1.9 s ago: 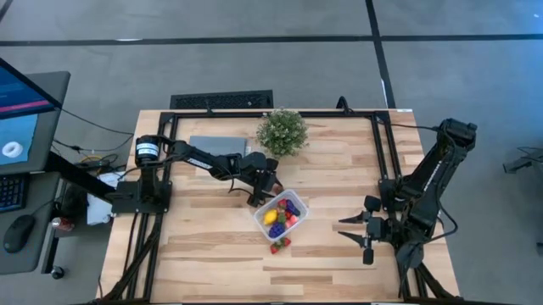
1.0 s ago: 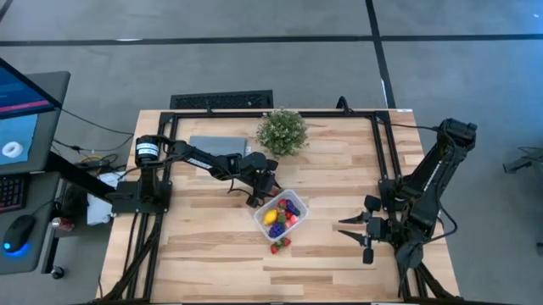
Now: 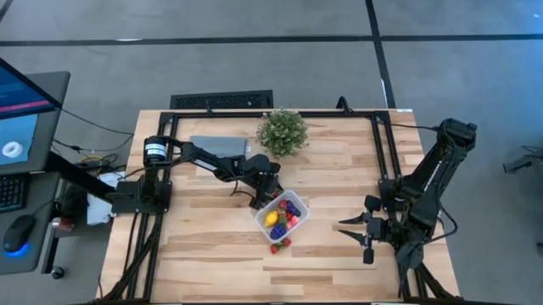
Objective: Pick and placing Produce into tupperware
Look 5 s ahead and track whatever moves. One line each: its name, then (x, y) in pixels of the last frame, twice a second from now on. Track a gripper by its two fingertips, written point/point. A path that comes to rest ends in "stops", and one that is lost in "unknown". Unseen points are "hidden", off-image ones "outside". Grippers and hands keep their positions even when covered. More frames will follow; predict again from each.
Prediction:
red strawberry: (276, 193) (275, 191) (274, 189) (269, 187) (258, 187) (258, 201) (268, 217) (274, 217) (279, 214) (283, 212) (283, 211)
robot's left gripper: (283, 191)/(278, 200) (282, 192)/(279, 198) (281, 189)/(278, 196) (274, 183)/(271, 190) (262, 183)/(259, 190) (262, 196)/(258, 204) (271, 214)/(266, 222) (279, 213)/(275, 221) (280, 212)/(275, 220) (281, 209)/(274, 221) (274, 224)/(266, 236)

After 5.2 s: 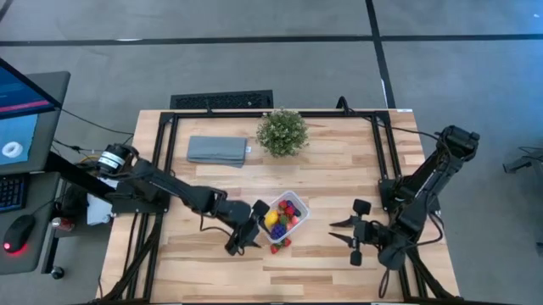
robot's left gripper: (270, 234)/(262, 246) (265, 248)/(257, 260) (272, 253)/(264, 265) (273, 244)/(267, 256) (272, 243)/(265, 256) (265, 243)/(260, 255) (266, 248)/(261, 258) (275, 248)/(270, 257) stops

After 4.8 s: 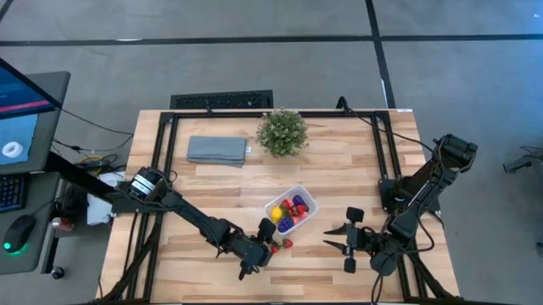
red strawberry: (275, 248) (274, 252) (273, 256) (274, 260) stops
robot's left gripper: (278, 244)/(272, 253) (273, 246)/(268, 255) (271, 248)/(266, 257) (276, 252)/(270, 262) (277, 251)/(270, 263) (276, 251)/(270, 263) (276, 252)/(271, 262) (276, 253)/(272, 260) (274, 255)/(271, 261) (268, 247)/(264, 257) (266, 250)/(261, 261)

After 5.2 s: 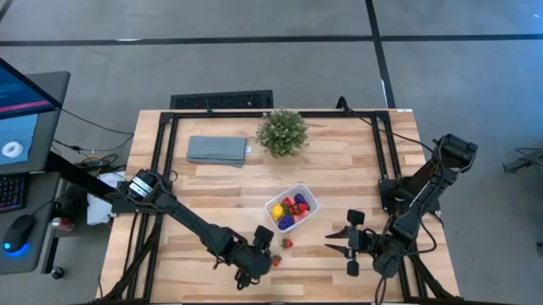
robot's left gripper: (270, 252)/(265, 263) (277, 260)/(269, 269) (284, 261)/(276, 270) (287, 262)/(278, 269) (284, 259)/(274, 265) (283, 258)/(273, 264) (280, 256)/(270, 261) (280, 256)/(270, 260) (280, 256)/(270, 262) (278, 259)/(268, 264) (276, 260)/(269, 264)

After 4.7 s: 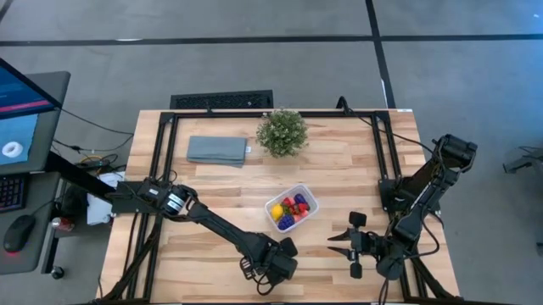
robot's left gripper: (278, 260)/(268, 265) (276, 257)/(269, 261) (279, 247)/(272, 252) (284, 226)/(277, 231) (286, 205)/(281, 211) (287, 192)/(280, 201) (267, 180)/(262, 194) (236, 201)/(232, 215) (204, 208)/(204, 223) stops
robot's right gripper: (328, 248)/(328, 239) (328, 248)/(328, 239) (328, 247)/(328, 239) (328, 247)/(328, 239) (328, 247)/(328, 239) (328, 247)/(328, 239) (322, 239)/(323, 231) (303, 251)/(303, 243) (297, 254)/(297, 245) (295, 251)/(296, 240) (292, 249)/(293, 235)

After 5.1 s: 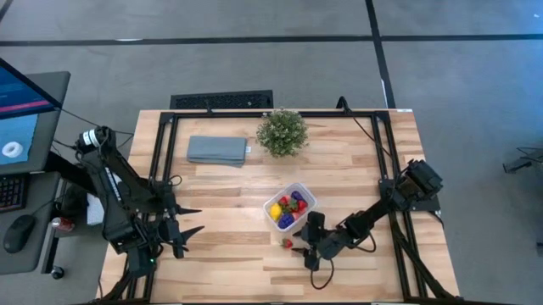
red strawberry: (287, 243) (287, 243) (287, 243) (286, 245) (285, 248) (282, 248) (282, 248) (282, 248) (282, 250) (282, 252) (283, 259)
robot's right gripper: (291, 250)/(293, 235) (290, 251)/(291, 237) (289, 251)/(291, 236) (289, 251)/(291, 236) (283, 255)/(285, 241) (283, 256)/(284, 241) (283, 254)/(284, 243) (283, 255)/(284, 244) (284, 255)/(285, 244) (283, 259)/(284, 248) (285, 267)/(284, 256)

